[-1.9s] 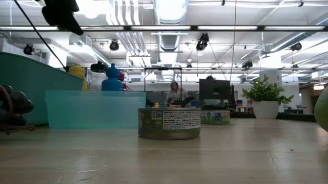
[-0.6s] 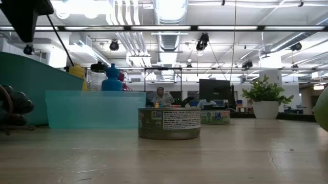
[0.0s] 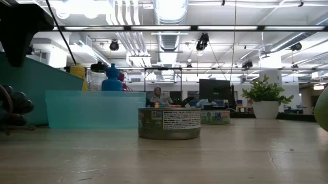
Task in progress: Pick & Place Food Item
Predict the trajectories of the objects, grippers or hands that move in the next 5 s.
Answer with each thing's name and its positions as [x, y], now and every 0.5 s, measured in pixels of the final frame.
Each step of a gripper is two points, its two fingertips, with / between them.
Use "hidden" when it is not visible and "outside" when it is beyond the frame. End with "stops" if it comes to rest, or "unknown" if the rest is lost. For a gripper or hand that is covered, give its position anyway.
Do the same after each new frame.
dark grape bunch: [9, 109] [9, 109] [9, 109] [9, 109] [9, 109] [9, 109] [9, 109] [9, 109] [9, 110] [10, 111] [18, 101]
robot's left gripper: [16, 67]/outside [12, 94]/outside [11, 87]/outside [32, 67]/outside [43, 85]/outside [35, 83]/outside [36, 85]/outside [12, 110]/outside [8, 119]/outside outside outside

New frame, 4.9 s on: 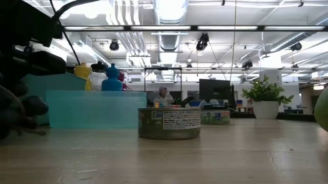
dark grape bunch: [15, 108] [31, 74] [33, 34] [25, 15] [27, 22] [28, 35] [22, 55] [14, 67] hidden hidden hidden
robot's left gripper: outside [9, 103]/outside [33, 46]/[7, 37] [22, 14]/[3, 1] [16, 36]/[12, 31] [23, 43]/[28, 41] [15, 67]/[22, 65] [13, 82]/[20, 79] [13, 83]/[22, 80] [11, 84]/[25, 78] [19, 75]/[31, 67]

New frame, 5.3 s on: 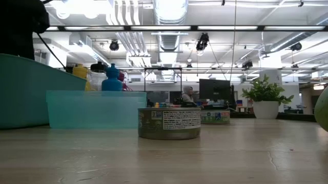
robot's left gripper: [22, 73]/[33, 64] [18, 60]/[30, 52] [69, 33]/[71, 17] [78, 8]/outside outside [119, 10]/outside [117, 26]/[115, 9] stops

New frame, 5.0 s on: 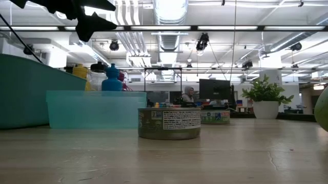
robot's left gripper: [117, 26]/[115, 9] [115, 31]/[113, 15] [115, 32]/[113, 15] [115, 32]/[113, 15] [115, 32]/[113, 15] [115, 32]/[112, 16] [114, 32]/[112, 16] [113, 35]/[111, 19] stops
robot's right gripper: outside outside outside outside outside [259, 0]/[263, 23] [319, 10]/[317, 31] outside outside outside outside

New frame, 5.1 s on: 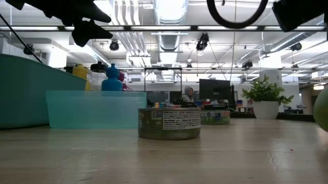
round green fruit: [323, 109] [322, 109] [321, 109] [320, 109] [318, 105] [297, 77] [236, 28] hidden hidden hidden hidden
robot's right gripper: outside outside outside outside outside [321, 81]/[320, 80] [212, 11]/[232, 24] outside outside outside outside

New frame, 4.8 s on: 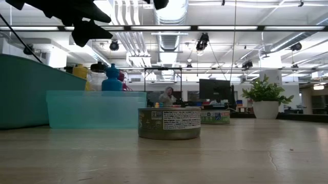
round green fruit: hidden [26, 10] [13, 40] [3, 72] [2, 91] [2, 92] [1, 94] hidden [1, 95] [1, 95] hidden
robot's left gripper: [112, 36]/[110, 21] [112, 36]/[110, 21] [111, 39]/[109, 24] [110, 41]/[108, 27] [108, 46]/[105, 33] [106, 49]/[103, 36] stops
robot's right gripper: outside outside outside/[11, 39] outside outside outside outside outside outside outside outside

